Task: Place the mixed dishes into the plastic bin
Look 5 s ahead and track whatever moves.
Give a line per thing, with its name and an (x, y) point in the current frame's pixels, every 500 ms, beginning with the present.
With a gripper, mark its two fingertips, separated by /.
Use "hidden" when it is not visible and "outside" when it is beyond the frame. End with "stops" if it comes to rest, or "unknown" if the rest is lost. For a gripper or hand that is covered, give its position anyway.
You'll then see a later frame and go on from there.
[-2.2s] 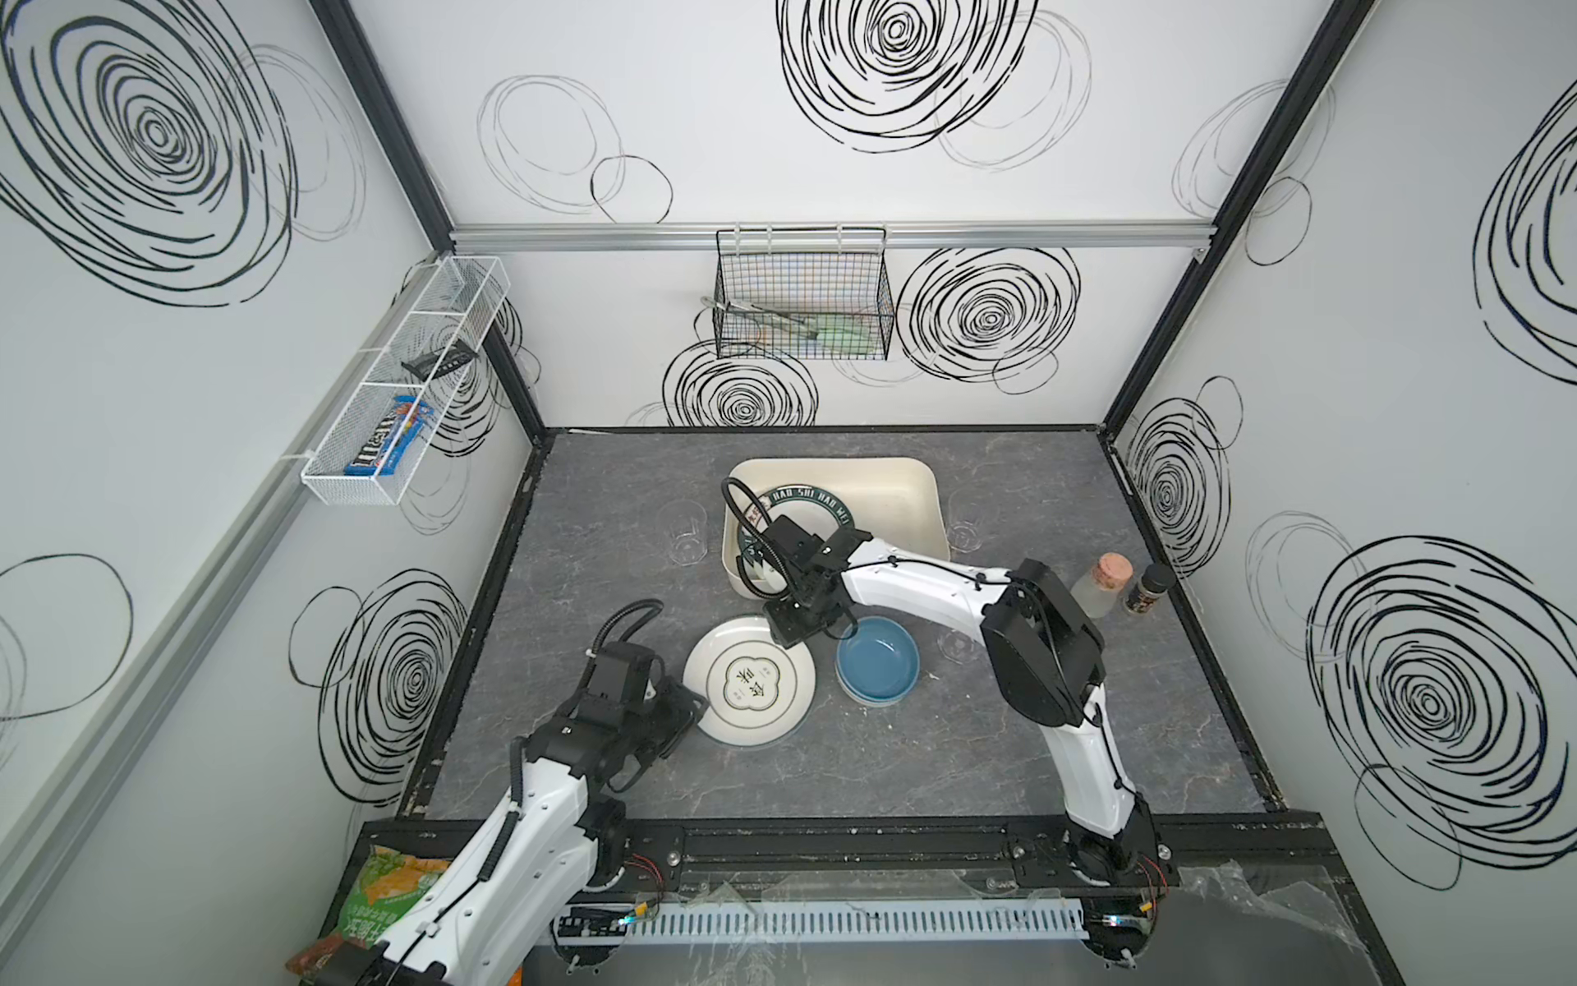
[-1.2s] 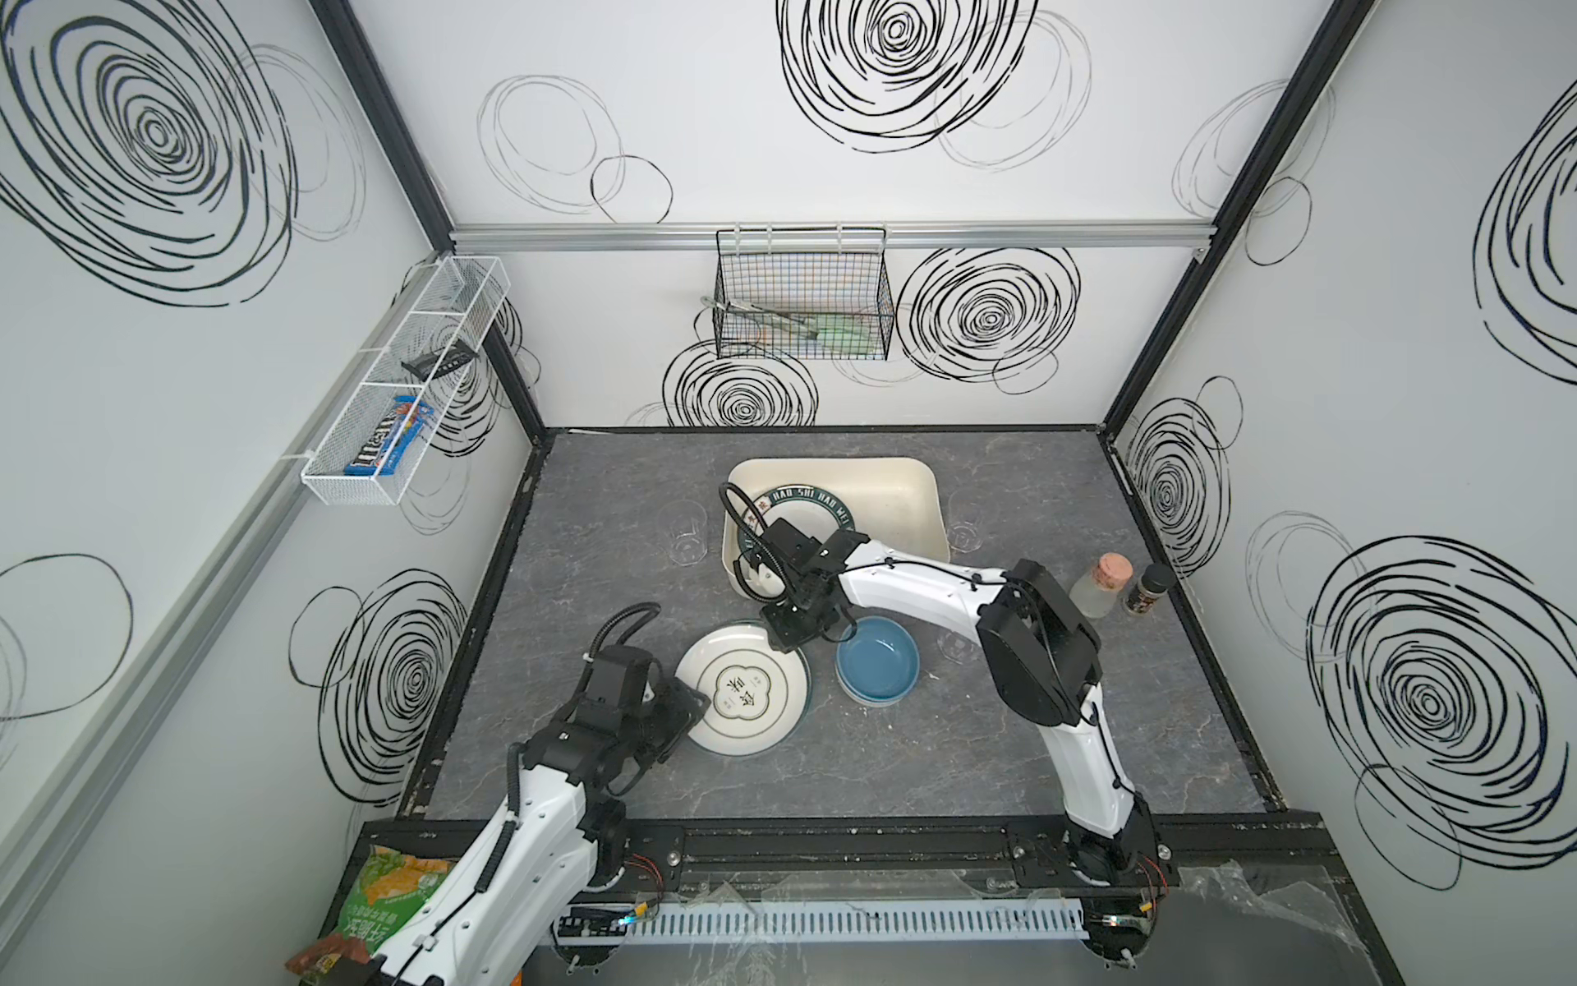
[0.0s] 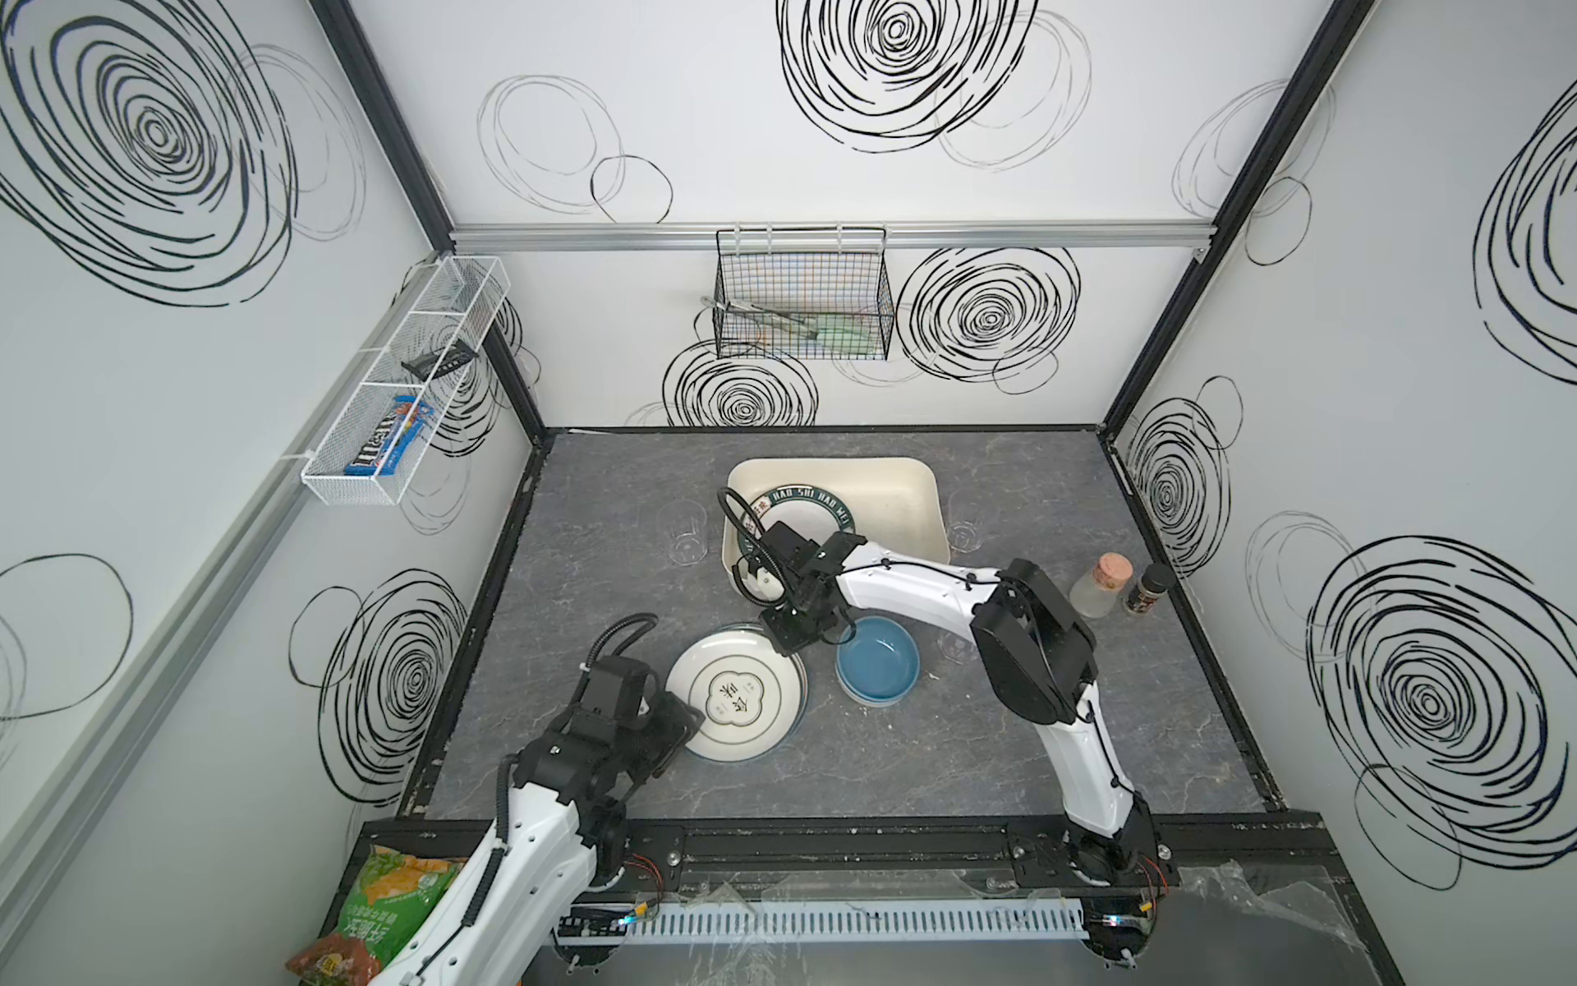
white plate with dark outline: (732, 695) (729, 695) (734, 688) (733, 666) (732, 645) (748, 611) (777, 586) (794, 574) (807, 567) (822, 548) (818, 531)
robot's left gripper: (690, 736)/(707, 715) (689, 736)/(699, 723) (692, 724)/(695, 720) (693, 717)/(695, 714) (687, 681)/(689, 679) (702, 644)/(704, 642) (734, 617)/(736, 615) (747, 605)/(749, 603) (739, 610)/(750, 593) (714, 641)/(729, 619) (709, 672)/(727, 647)
robot's right gripper: (775, 650)/(781, 647) (775, 651)/(781, 648) (777, 650)/(783, 646) (773, 641)/(786, 635) (785, 598)/(803, 591) (834, 572)/(855, 572) (838, 554)/(858, 559) (838, 555)/(845, 557) (849, 547)/(851, 548) (868, 535)/(871, 537) (856, 518)/(859, 519)

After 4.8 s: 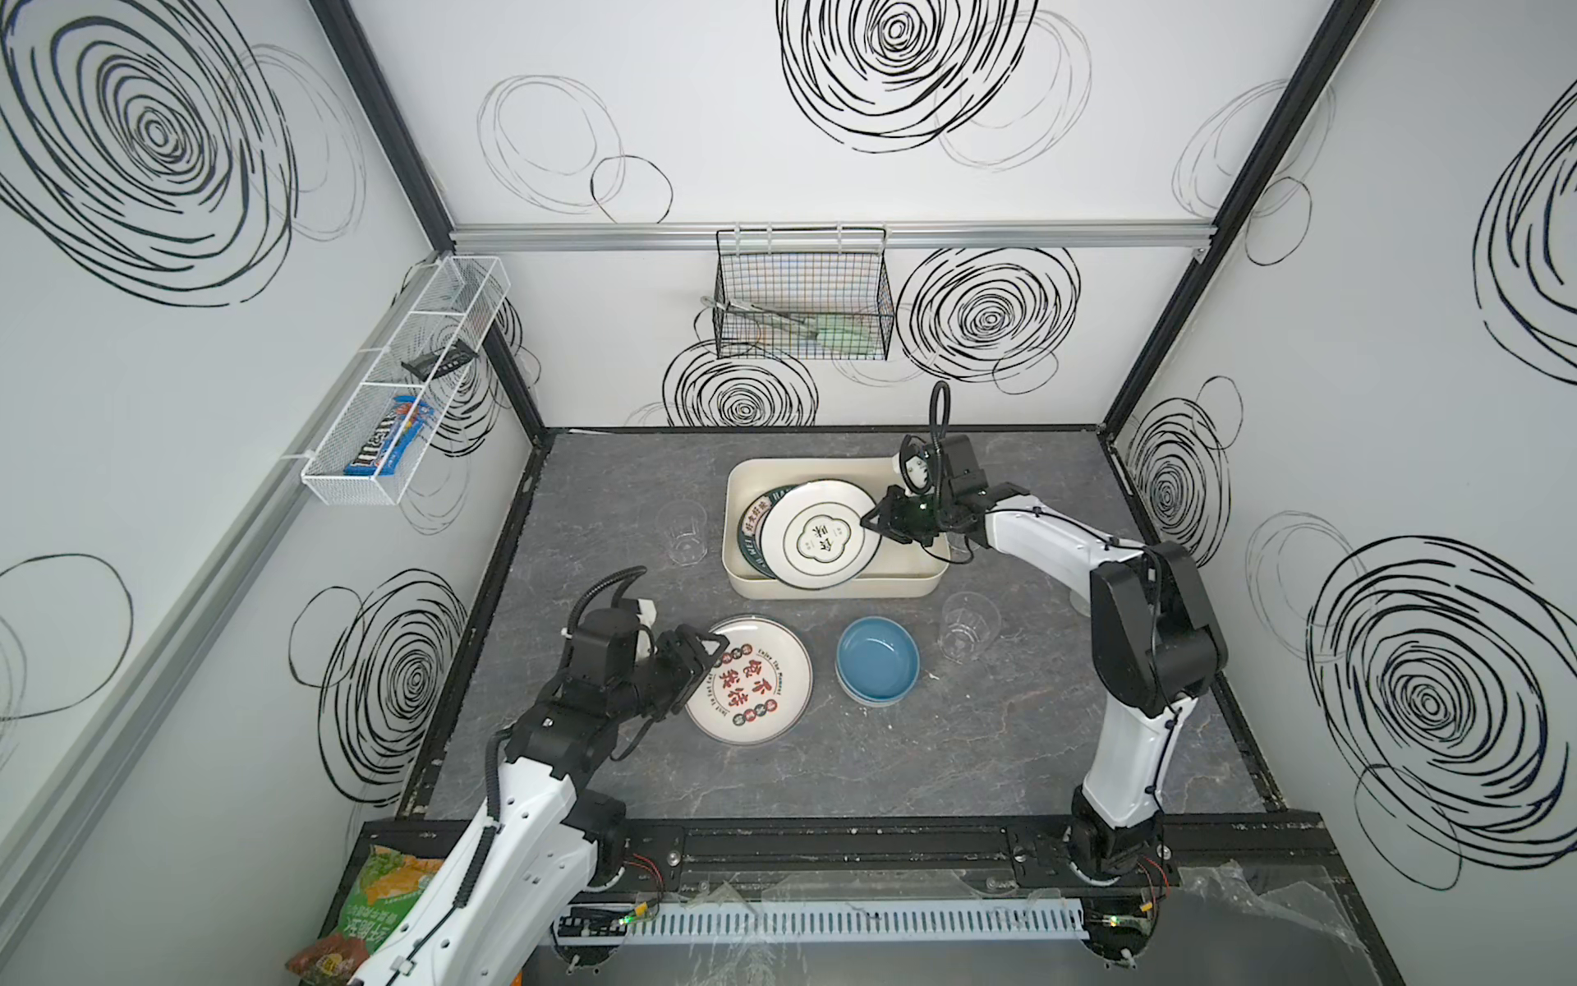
robot's left gripper: (710, 664)/(728, 640) (708, 679)/(727, 654) (708, 682)/(726, 657) (708, 684)/(726, 659) (708, 685)/(726, 660) (708, 688)/(726, 663) (707, 688)/(726, 663) (702, 692)/(721, 666) (683, 709)/(708, 680) (676, 718)/(701, 689) (688, 720)/(706, 697)
robot's right gripper: (862, 522)/(865, 524) (853, 516)/(855, 518) (850, 513)/(852, 514) (845, 514)/(848, 515) (842, 513)/(851, 519) (846, 515)/(856, 519) (837, 517)/(855, 523) (842, 517)/(864, 522) (840, 509)/(862, 512) (792, 572)/(813, 568) (794, 613)/(814, 609)

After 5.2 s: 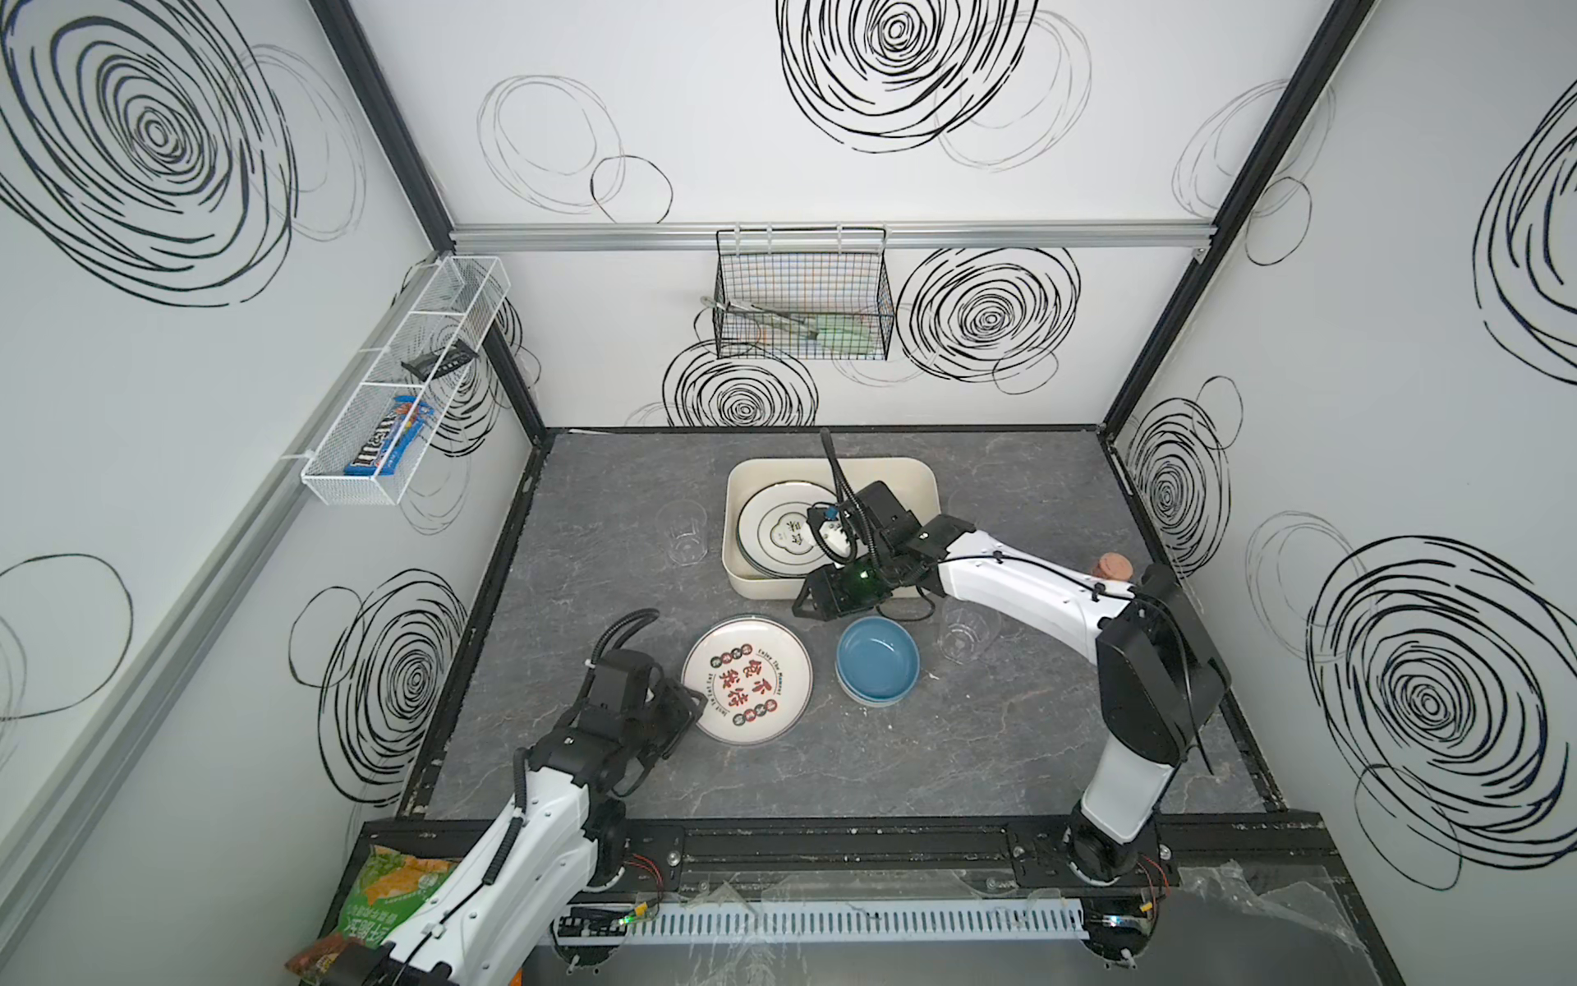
white plate with red characters: (747, 680) (749, 670) (742, 673) (739, 634) (756, 606) (779, 584) (786, 587) (816, 557) (818, 536) (812, 524) (809, 523)
robot's left gripper: (694, 714)/(708, 695) (705, 701)/(708, 697) (699, 695)/(701, 693) (692, 660)/(694, 658) (707, 634)/(709, 632) (727, 613)/(728, 611) (726, 619)/(737, 602) (715, 645)/(730, 622) (707, 676)/(726, 652) (705, 687)/(724, 661) (704, 690)/(724, 663)
robot's right gripper: (794, 614)/(814, 609) (794, 613)/(815, 609) (799, 602)/(820, 599) (820, 573)/(842, 572) (828, 567)/(848, 570) (824, 563)/(836, 566) (831, 559)/(833, 560) (859, 539)/(862, 540) (862, 521)/(865, 522) (856, 510)/(859, 511) (850, 508)/(852, 509)

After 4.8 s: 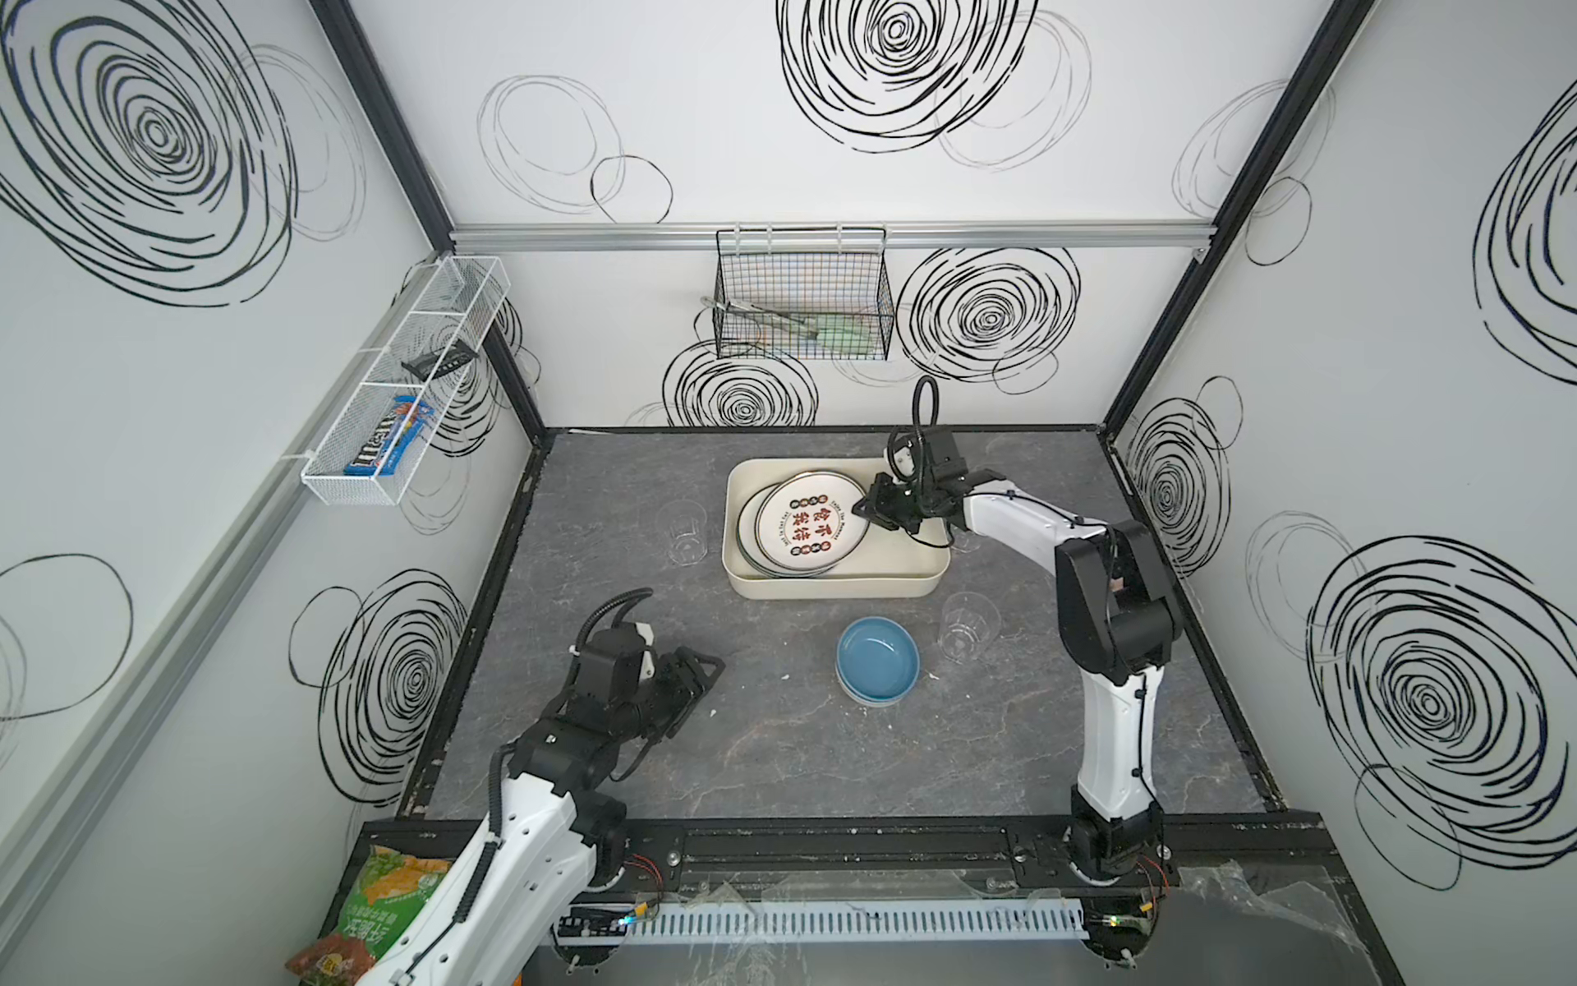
robot's left gripper: (705, 690)/(724, 663) (704, 692)/(724, 665) (704, 695)/(724, 669) (704, 696)/(724, 670) (704, 697)/(724, 671) (704, 697)/(723, 670) (705, 681)/(725, 659) (740, 658)/(764, 644) (797, 632)/(825, 627) (825, 630)/(853, 633) (840, 638)/(858, 642)
robot's right gripper: (854, 509)/(856, 511) (847, 512)/(850, 513) (843, 513)/(846, 515) (843, 511)/(853, 516) (839, 511)/(857, 517) (833, 511)/(856, 517) (850, 511)/(875, 516) (868, 544)/(889, 548) (908, 605)/(929, 607) (939, 654)/(961, 656) (942, 669)/(964, 673)

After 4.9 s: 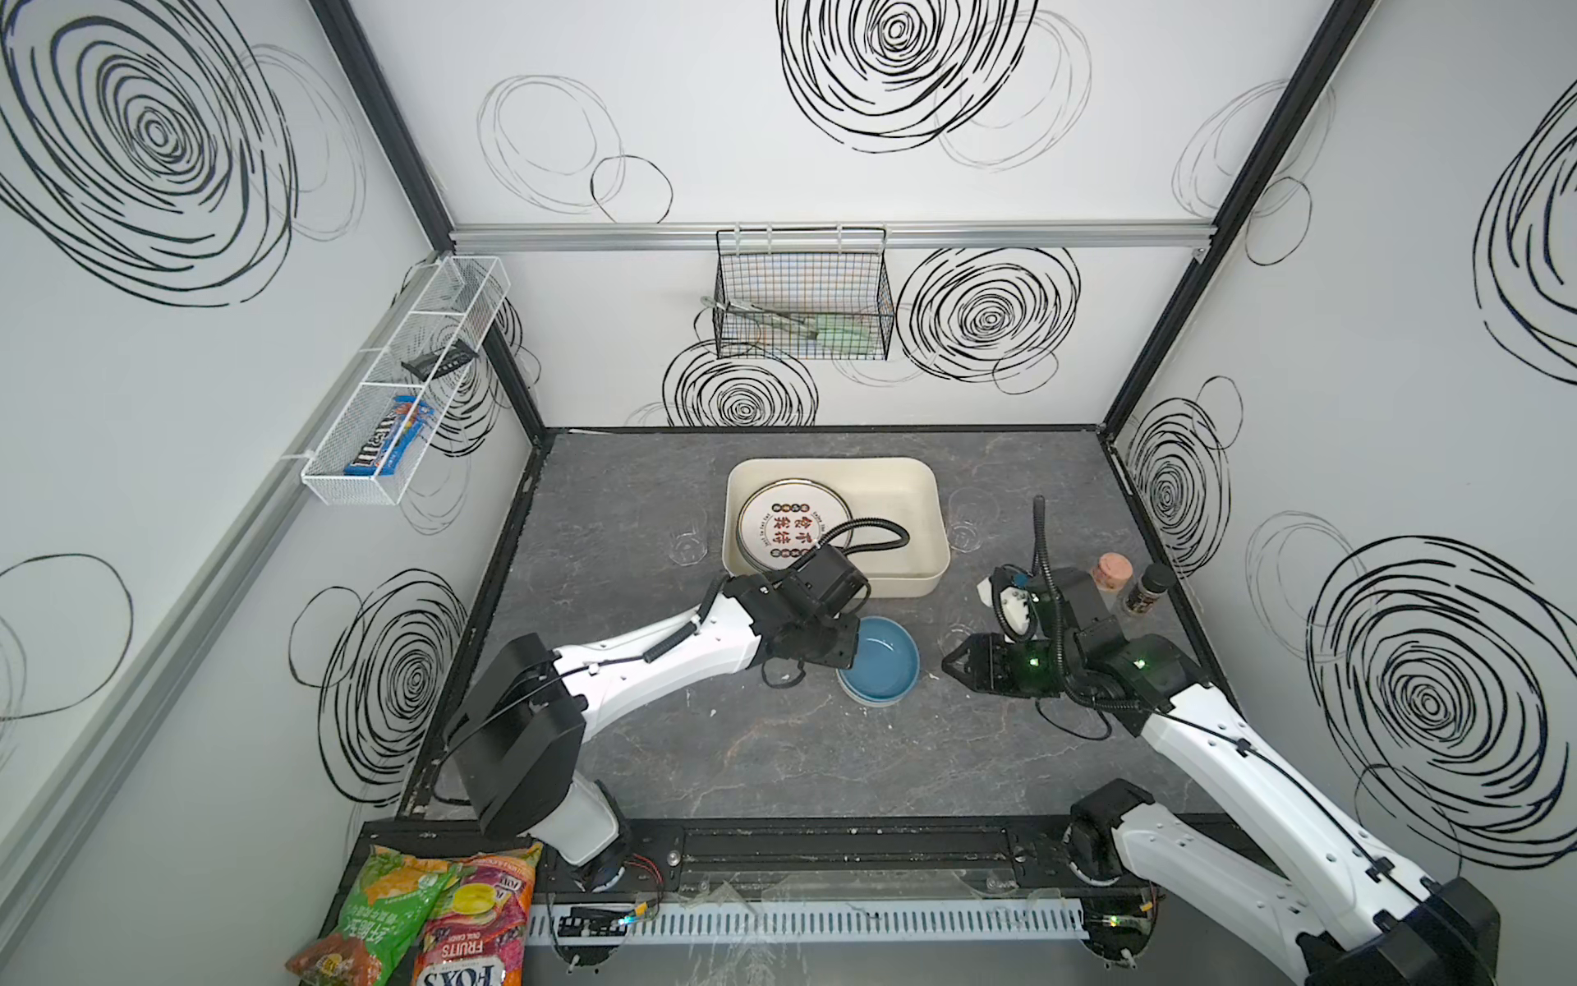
blue bowl: (877, 658) (879, 657) (882, 651) (880, 638) (873, 625) (862, 611) (855, 582) (857, 538) (871, 514) (881, 503) (883, 495)
robot's left gripper: (835, 638)/(858, 642) (846, 640)/(854, 641) (851, 638)/(854, 638) (848, 628)/(851, 628) (834, 607)/(838, 608) (824, 599)/(827, 600) (810, 576)/(827, 577) (769, 573)/(795, 571) (742, 605)/(772, 600) (732, 619)/(762, 613) (727, 630)/(756, 623)
robot's right gripper: (942, 667)/(964, 670) (943, 671)/(965, 675) (945, 669)/(967, 674) (941, 635)/(965, 640) (905, 611)/(928, 617) (879, 597)/(893, 599) (879, 569)/(887, 570) (882, 535)/(887, 536) (897, 510)/(901, 511) (910, 507)/(914, 508) (912, 495)/(916, 496)

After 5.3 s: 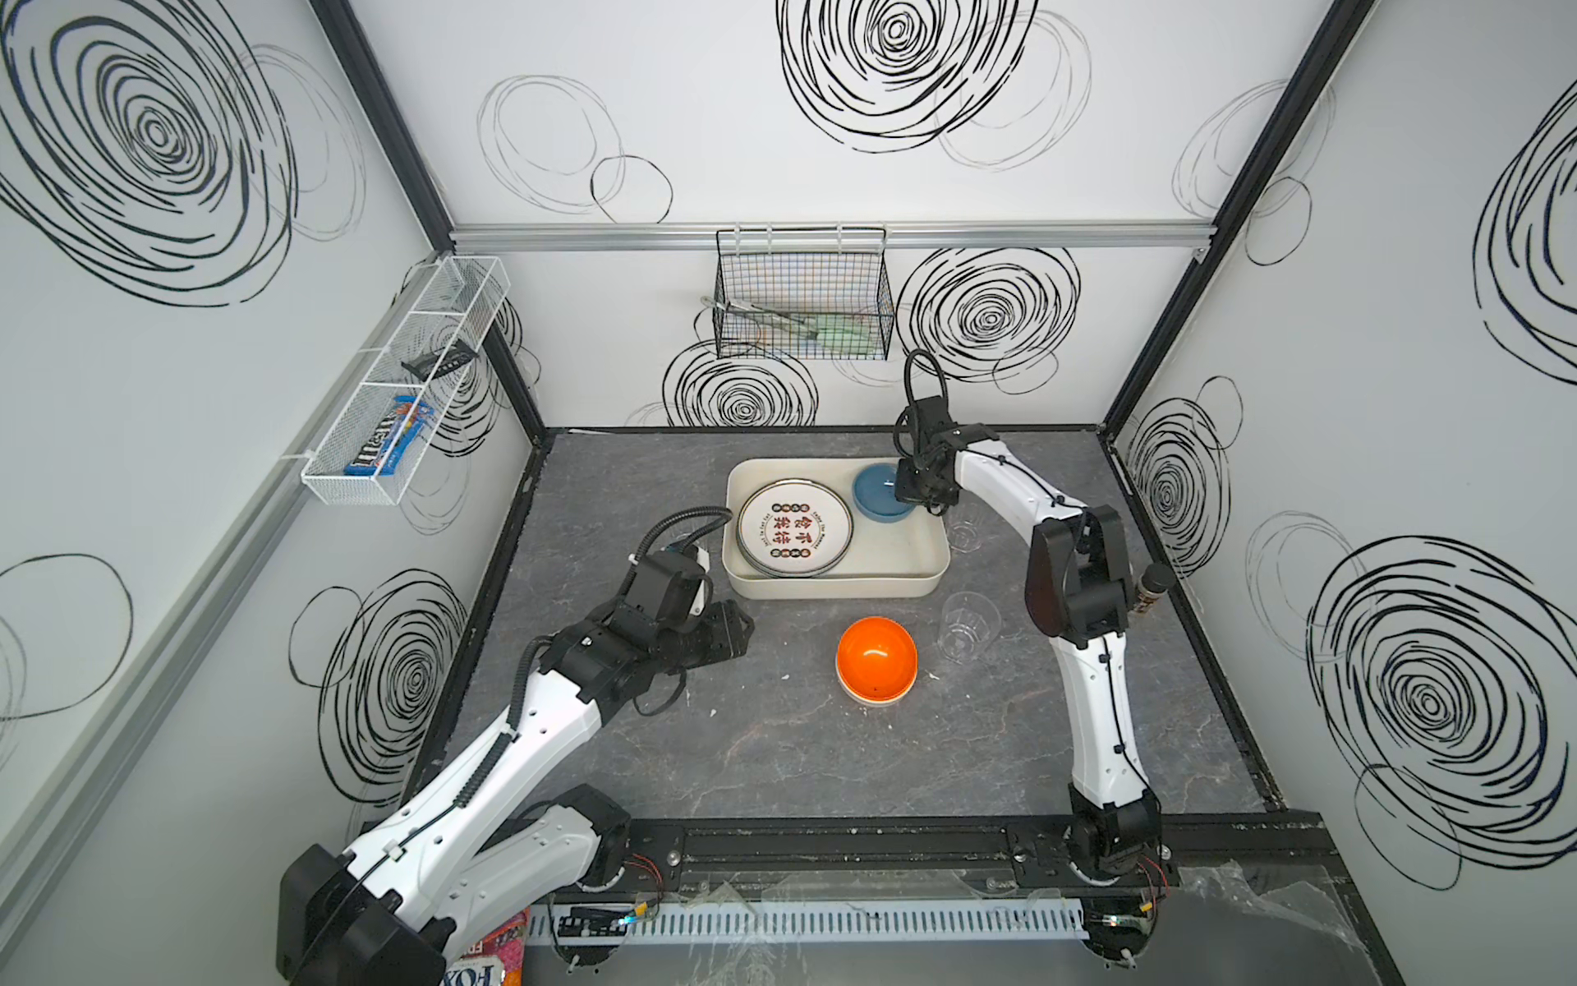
robot's left gripper: (725, 631)/(755, 623) (723, 638)/(753, 630) (723, 641)/(753, 633) (723, 640)/(753, 632) (730, 644)/(758, 636) (751, 649)/(780, 644) (785, 639)/(816, 638) (822, 634)/(849, 638) (845, 634)/(863, 640) (848, 635)/(853, 637) (849, 631)/(851, 632)
robot's right gripper: (915, 495)/(919, 496) (914, 499)/(918, 500) (909, 499)/(920, 501) (904, 496)/(920, 498) (904, 475)/(923, 478) (898, 532)/(919, 534) (911, 602)/(932, 603) (923, 650)/(943, 652) (926, 665)/(946, 667) stops

